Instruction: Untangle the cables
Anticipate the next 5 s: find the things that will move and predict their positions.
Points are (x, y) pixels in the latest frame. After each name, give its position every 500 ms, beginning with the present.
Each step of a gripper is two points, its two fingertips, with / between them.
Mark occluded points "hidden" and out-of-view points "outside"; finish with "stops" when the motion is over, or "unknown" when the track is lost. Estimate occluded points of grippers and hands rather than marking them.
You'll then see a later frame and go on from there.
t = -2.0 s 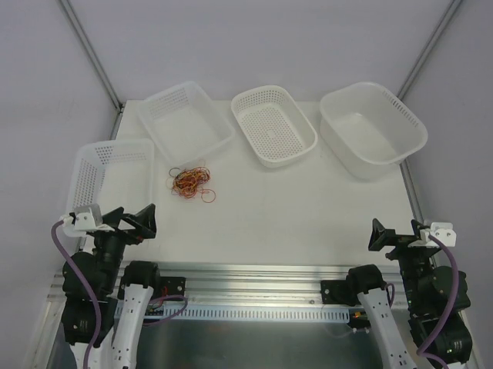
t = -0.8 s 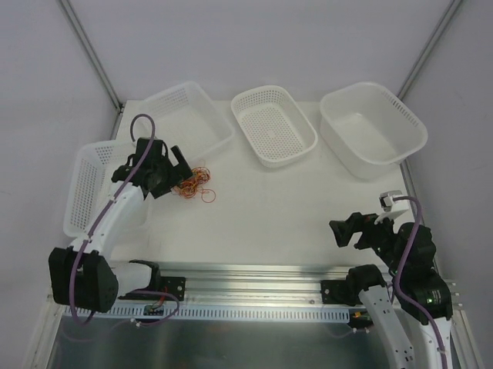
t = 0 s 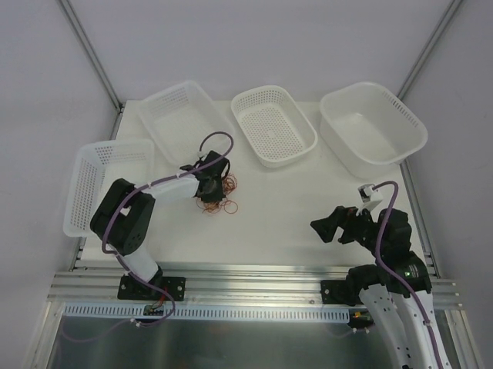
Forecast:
tangled cable bundle: (217, 192) (252, 222) (255, 227) (256, 232) (251, 222) (236, 216) (216, 215) (211, 217) stops
thin yellow cable: (217, 192) (256, 217) (259, 222) (261, 227) (271, 210) (308, 188) (358, 167) (362, 156) (359, 125) (362, 114) (362, 130)
thin red-orange cable: (221, 197) (252, 230) (253, 235) (255, 240) (251, 230) (238, 224) (220, 221) (216, 222) stops
thin yellow cable: (216, 192) (252, 220) (254, 226) (256, 231) (250, 221) (235, 216) (214, 214) (210, 216) stops
thin red-orange cable: (217, 192) (252, 222) (255, 227) (256, 232) (251, 222) (236, 216) (216, 215) (211, 217) stops
robot's left gripper: (218, 200)/(219, 200) (245, 230)/(246, 231) (248, 239)/(249, 239) (249, 240)/(250, 241) (242, 232)/(244, 232) (239, 211)/(241, 211) (201, 220)/(208, 220) (195, 209)/(221, 210) (185, 189)/(213, 193) (179, 192)/(207, 197) (181, 195)/(209, 200)
robot's right gripper: (312, 222)/(333, 218) (299, 220)/(317, 217) (282, 212)/(295, 207) (275, 210)/(279, 208) (296, 188)/(296, 188) (337, 180)/(337, 180) (394, 139)/(394, 139) (392, 123)/(392, 123) (412, 57)/(412, 57) (413, 65)/(415, 66) (368, 104)/(397, 110)

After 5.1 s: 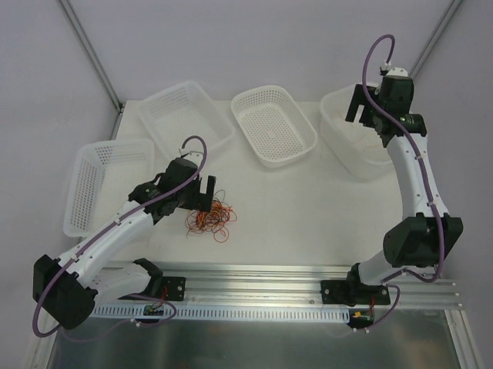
tangled cable bundle: (211, 217) (211, 217) (211, 217) (210, 217) (209, 217) (205, 215) (200, 214) (197, 213) (202, 214) stops
thin red-orange cable: (216, 222) (216, 222) (216, 222) (215, 222) (223, 218) (268, 196) (313, 174) (347, 154) (318, 133) (287, 111) (272, 126)
thin yellow cable: (210, 216) (210, 216) (210, 216) (210, 216) (209, 216) (204, 215) (200, 214) (197, 213) (202, 214) stops
thin red-orange cable: (211, 217) (211, 217) (211, 217) (210, 217) (209, 217) (205, 215) (200, 214) (197, 213) (202, 214) stops
robot's left gripper: (183, 196)/(211, 202) (194, 207)/(217, 213) (203, 217)/(215, 220) (210, 219)/(211, 219) (209, 218)/(210, 218) (198, 213)/(199, 214) (193, 214)/(194, 214) (189, 216)/(190, 216) (196, 211)/(203, 212) (189, 202)/(216, 207) (189, 203)/(215, 207)
robot's right gripper: (352, 113)/(381, 119) (263, 203)/(283, 201) (222, 237)/(236, 230) (216, 234)/(226, 228) (222, 232)/(222, 232) (261, 199)/(261, 199) (358, 140)/(358, 140) (376, 108)/(376, 108) (344, 78)/(344, 78) (312, 32)/(312, 32) (278, 115)/(292, 113)

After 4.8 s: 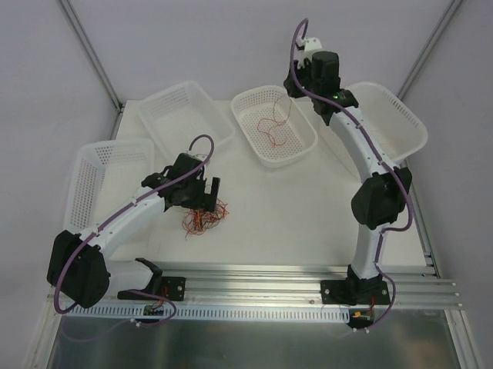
tangled cable bundle: (204, 217) (204, 217) (205, 217) (215, 215) (241, 212) (244, 210) (245, 209) (245, 207) (246, 202) (281, 193) (308, 205)
thin yellow cable: (204, 217) (204, 217) (205, 217) (215, 215) (241, 212) (243, 210) (244, 209) (243, 207) (242, 202) (238, 186) (226, 189)
thin red-orange cable: (204, 217) (204, 217) (205, 217) (215, 215) (241, 212) (244, 210) (245, 209) (245, 207) (246, 202) (281, 194) (306, 207)
robot's left gripper: (189, 203)/(215, 207) (189, 203)/(215, 207) (193, 206)/(215, 208) (211, 214)/(219, 212) (237, 207)/(253, 202) (219, 219)/(235, 217) (224, 223)/(232, 225) (234, 223)/(235, 223) (228, 209)/(229, 209) (170, 174)/(171, 174) (125, 171)/(126, 171)
robot's right gripper: (286, 83)/(289, 82) (282, 137)/(302, 133) (260, 201)/(277, 194) (255, 221)/(271, 214) (270, 214)/(288, 208) (264, 225)/(281, 218) (258, 225)/(275, 217) (246, 218)/(262, 212) (259, 210)/(259, 210) (308, 198)/(308, 198) (344, 206)/(344, 206)

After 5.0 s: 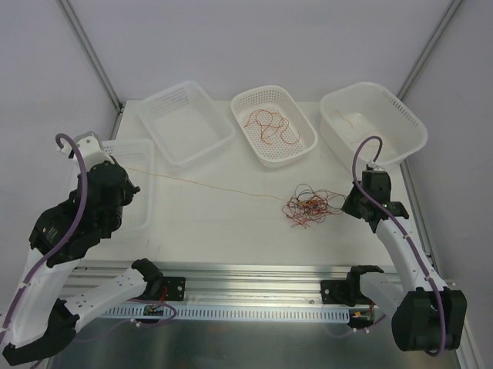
tangled cable bundle: (310, 206) (300, 205) (285, 207) (278, 209) (277, 210) (283, 212) (293, 210) (300, 205) (304, 207) (307, 216) (307, 216)
thin yellow cable: (225, 189) (248, 214) (247, 206) (253, 199) (256, 196) (246, 199) (228, 201) (208, 195) (209, 195) (221, 195) (222, 193)
thin red-orange cable: (307, 208) (299, 206) (284, 209) (277, 211) (275, 212) (281, 214) (290, 213) (295, 207) (298, 207) (300, 214) (300, 214)
robot's left gripper: (124, 171)/(125, 171) (183, 195)/(185, 195) (200, 206)/(224, 212) (231, 203)/(249, 220) (252, 202)/(262, 218) (252, 212)/(252, 212) (191, 183)/(192, 183) (185, 176)/(185, 177) (210, 177)/(211, 177) (226, 178)/(226, 178) (225, 176)/(226, 176)
robot's right gripper: (345, 206)/(345, 206) (322, 206)/(322, 206) (301, 206)/(301, 206) (299, 203)/(299, 203) (293, 204)/(293, 204) (303, 201)/(303, 201) (333, 203)/(333, 203) (328, 204)/(329, 205) (297, 199)/(318, 194) (246, 214)/(260, 199) (229, 221)/(232, 218)

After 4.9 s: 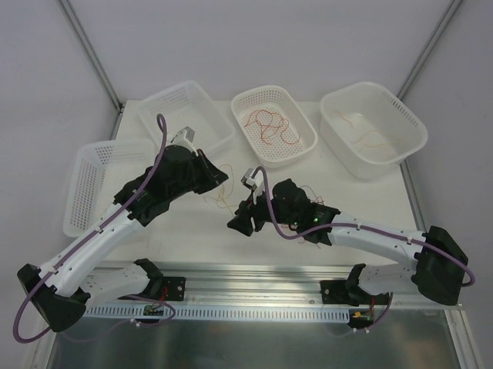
thin yellow cable: (223, 193) (228, 188) (263, 168) (331, 114) (360, 124) (367, 143) hidden (371, 145) stops
robot's left gripper: (227, 176)/(227, 176) (223, 176)/(224, 176) (200, 177)/(224, 171) (172, 173)/(203, 174) (175, 183)/(205, 189) (177, 186)/(206, 193) (181, 187)/(209, 195) (192, 193)/(218, 203) (233, 191)/(258, 196) (273, 194)/(292, 195) (286, 201)/(287, 201)
robot's right gripper: (227, 224)/(235, 212) (230, 215)/(230, 215) (255, 187)/(255, 187) (334, 102)/(334, 102) (373, 78)/(373, 78) (369, 117)/(383, 120) (330, 148)/(350, 152) (307, 207)/(325, 211) (314, 207)/(332, 211) (308, 208)/(325, 212) (303, 210)/(320, 213)

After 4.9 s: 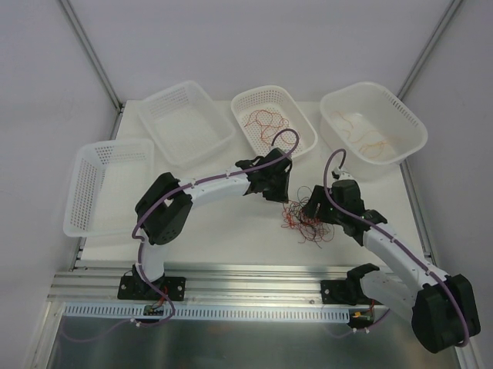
thin red-orange cable: (300, 214) (296, 215) (266, 190) (231, 180) (235, 190) (243, 198) (249, 206) (250, 208) (251, 208) (250, 208) (249, 203)
robot's left gripper: (285, 201)/(288, 202) (280, 201)/(281, 201) (205, 156)/(206, 155) (143, 143)/(144, 142) (138, 141)/(139, 141) (185, 177)/(189, 177) (225, 186)/(246, 200) (263, 186)/(273, 206) (279, 191)/(283, 203) (280, 205)/(280, 205) (271, 194)/(271, 195)
robot's right gripper: (304, 209)/(321, 213) (308, 217)/(311, 218) (313, 220)/(313, 220) (306, 212)/(306, 212) (320, 212)/(334, 216) (313, 205)/(333, 207) (310, 207)/(331, 208) (309, 209)/(330, 210) (309, 211)/(330, 212) (304, 212)/(325, 214) (305, 220)/(310, 222)

